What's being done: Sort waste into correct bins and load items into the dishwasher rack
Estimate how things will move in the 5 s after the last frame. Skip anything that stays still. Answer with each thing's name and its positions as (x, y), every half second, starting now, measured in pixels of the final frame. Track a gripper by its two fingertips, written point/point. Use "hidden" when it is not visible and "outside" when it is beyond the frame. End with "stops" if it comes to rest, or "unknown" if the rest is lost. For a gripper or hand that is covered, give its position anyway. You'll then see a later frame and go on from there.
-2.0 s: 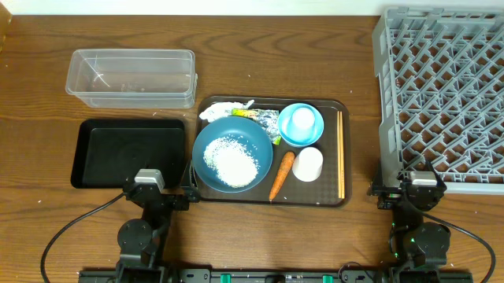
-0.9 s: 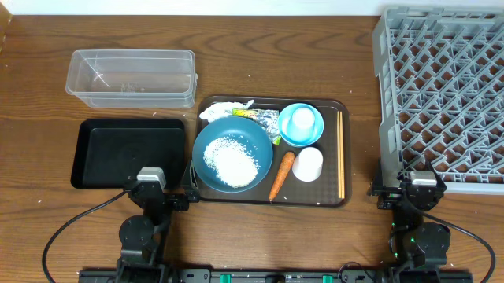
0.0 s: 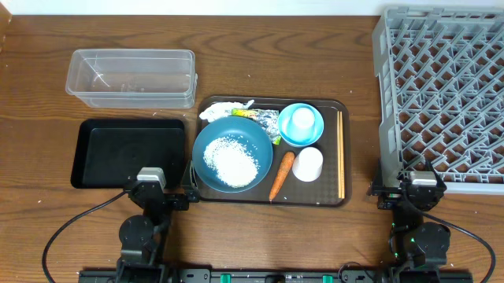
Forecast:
robot's left gripper: (151, 161)/(191, 162) (151, 161)/(191, 162) (151, 161)/(191, 162) (151, 161)/(191, 162) (151, 161)/(191, 162) (196, 164)/(225, 180) (208, 175)/(235, 191) (205, 153)/(236, 160) (233, 168)/(270, 183) (242, 152)/(278, 166) (242, 149)/(276, 162)

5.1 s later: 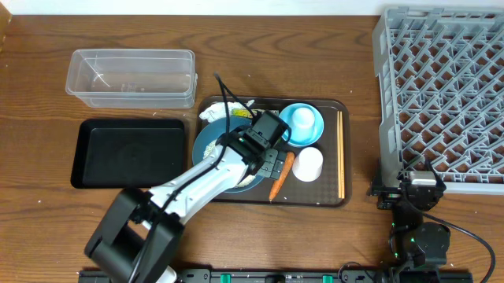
dark blue plate: (232, 154) (231, 154) (230, 153) (230, 153) (231, 152) (233, 147) (224, 135) (187, 125) (151, 123) (140, 127) (135, 128)
white rice: (232, 163) (231, 162) (230, 161) (230, 161) (231, 160) (234, 155) (223, 141) (189, 131) (157, 139) (142, 147) (132, 154)
robot's left gripper: (241, 150)/(275, 164) (249, 155)/(277, 167) (251, 157)/(269, 165) (264, 164)/(271, 168) (267, 165)/(268, 165) (270, 158)/(270, 158) (265, 146)/(266, 146) (226, 124)/(227, 124) (181, 107)/(182, 107) (162, 105)/(162, 105) (141, 103)/(141, 103)

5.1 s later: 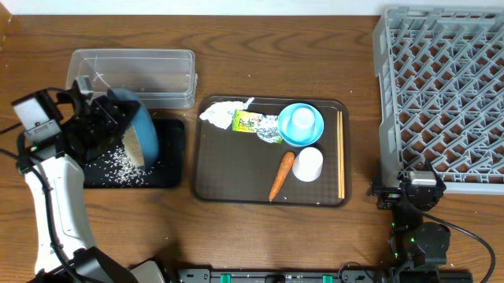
dark blue plate: (134, 128) (128, 135) (128, 129) (125, 128) (126, 132) (130, 138) (144, 143) (167, 148) (189, 152) (211, 152) (228, 152)
white rice: (130, 155) (128, 166) stops
robot's left gripper: (136, 103)/(137, 103) (118, 107)/(118, 107) (118, 103)/(118, 102) (116, 105)/(116, 105) (116, 102)/(116, 102) (122, 113)/(122, 112) (127, 117)/(127, 117) (143, 118)/(144, 118) (212, 144)/(213, 145) (258, 154)/(259, 155) (265, 158)/(266, 158)

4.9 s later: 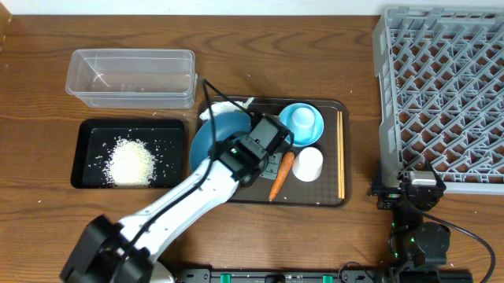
robot's left gripper: (265, 156)/(266, 156) (262, 160)/(270, 161) (253, 164)/(265, 166) (159, 171)/(203, 167) (122, 196)/(165, 178) stops
robot's right gripper: (378, 159)/(424, 160) (378, 159)/(424, 160) (378, 159)/(424, 160) (378, 159)/(424, 160) (378, 159)/(424, 160) (370, 160)/(414, 159) (329, 194)/(343, 174) (327, 197)/(340, 176) (313, 171)/(344, 159) (289, 172)/(327, 160) (276, 163)/(312, 149)

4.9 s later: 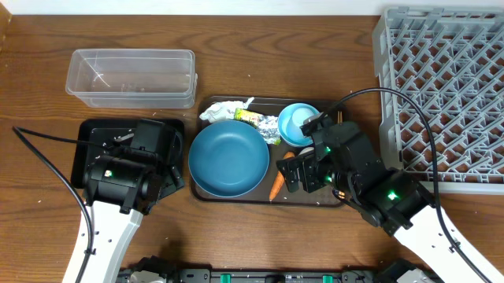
pale pink cup: (308, 164) hidden hidden hidden (308, 164) (335, 150) (420, 116) (484, 91) (476, 108) (474, 125) (475, 124)
robot's right gripper: (277, 164)/(313, 150) (281, 159)/(318, 147) (288, 163)/(325, 153) (291, 163)/(328, 156) (298, 159)/(320, 156) (324, 142)/(349, 143) (431, 103)/(456, 116) (490, 75)/outside (488, 92)/outside (469, 84)/outside (358, 54)/(395, 56)

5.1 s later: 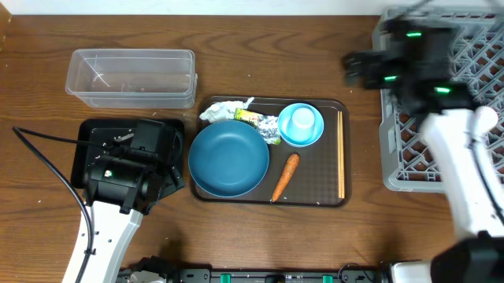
light blue cup: (302, 123) (302, 123) (302, 123) (301, 123) (301, 123) (313, 96) (482, 46) hidden hidden (501, 127) (501, 127)
robot's right gripper: (330, 66)/(368, 64) (291, 99)/(328, 94) (286, 114)/(319, 111) (286, 119)/(316, 116) (293, 120)/(312, 119) (312, 85)/(333, 85) (498, 39)/outside outside outside outside (314, 80)/(352, 83)

